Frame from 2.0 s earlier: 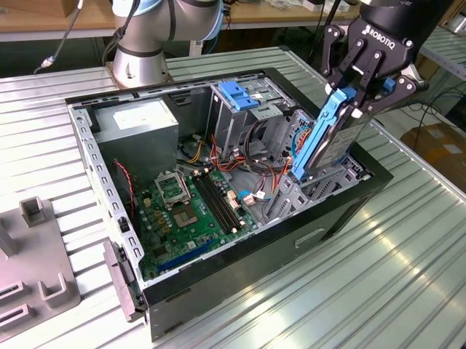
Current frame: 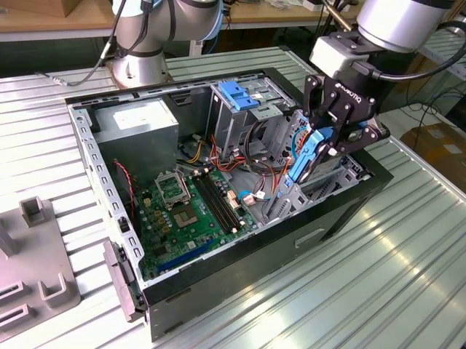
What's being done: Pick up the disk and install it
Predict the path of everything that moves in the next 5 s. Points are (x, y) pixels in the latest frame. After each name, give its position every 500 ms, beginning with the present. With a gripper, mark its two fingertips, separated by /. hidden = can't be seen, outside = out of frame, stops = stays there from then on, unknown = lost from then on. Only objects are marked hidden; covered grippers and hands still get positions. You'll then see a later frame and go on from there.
hard disk in blue caddy: (319, 161) (315, 168) (311, 175) (307, 182) (304, 186) stops
gripper: (313, 146)/(324, 158) (311, 149)/(323, 160) (310, 151)/(321, 163) (310, 152)/(321, 164) (308, 150)/(322, 165) (319, 154)/(324, 159) (324, 157)/(327, 160) (322, 160)/(325, 163) (320, 163)/(323, 166) (319, 164)/(322, 168) (323, 158)/(326, 161)

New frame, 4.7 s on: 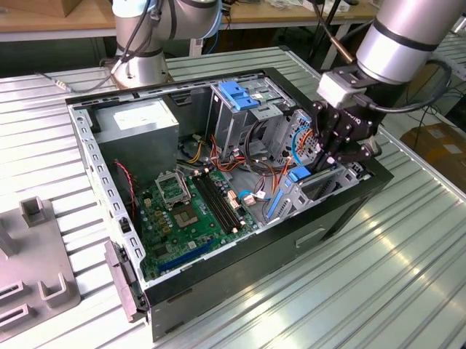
gripper: (321, 161)/(324, 164) (323, 158)/(326, 161) (323, 158)/(326, 161) (323, 158)/(326, 161) (324, 157)/(327, 161) (329, 150)/(332, 153) (338, 146)/(342, 149) (344, 143)/(347, 146) (341, 141)/(351, 148) (340, 140)/(354, 149) (343, 139)/(357, 147)

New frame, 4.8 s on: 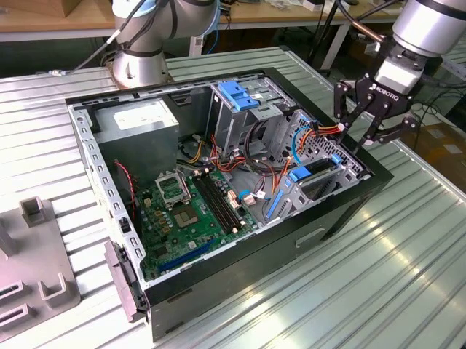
gripper: (341, 139)/(356, 148) (344, 138)/(359, 146) (345, 138)/(360, 145) (346, 138)/(361, 145) (346, 138)/(361, 144) (343, 134)/(358, 140) (340, 131)/(355, 136) (341, 130)/(355, 134) (339, 127)/(353, 130) stops

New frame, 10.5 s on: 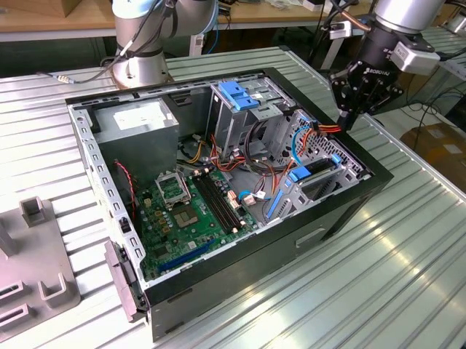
black power connector with coloured wires: (338, 129) (336, 129) (334, 130) (333, 130) (331, 131) (329, 132) stops
gripper: (342, 124)/(346, 124) (341, 124)/(345, 124) (338, 125)/(342, 125) (336, 126)/(340, 126) (334, 126)/(338, 127) (333, 127)/(337, 128) stops

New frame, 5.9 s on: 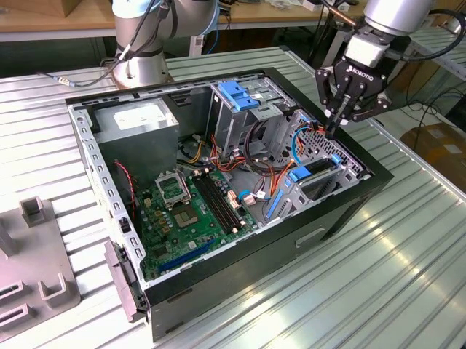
black power connector with coloured wires: (325, 132) (324, 132) (323, 132) (322, 134) (321, 135) (320, 137) (319, 138) (319, 142) (319, 146) (319, 150) (319, 153)
gripper: (330, 127)/(333, 130) (329, 127)/(332, 130) (328, 127)/(332, 130) (328, 128)/(331, 130) (328, 129)/(331, 131) (327, 132)/(330, 134) (328, 135)/(331, 138) (324, 139)/(327, 142) (326, 145)/(329, 148) (327, 149)/(330, 152) (328, 151)/(331, 154)

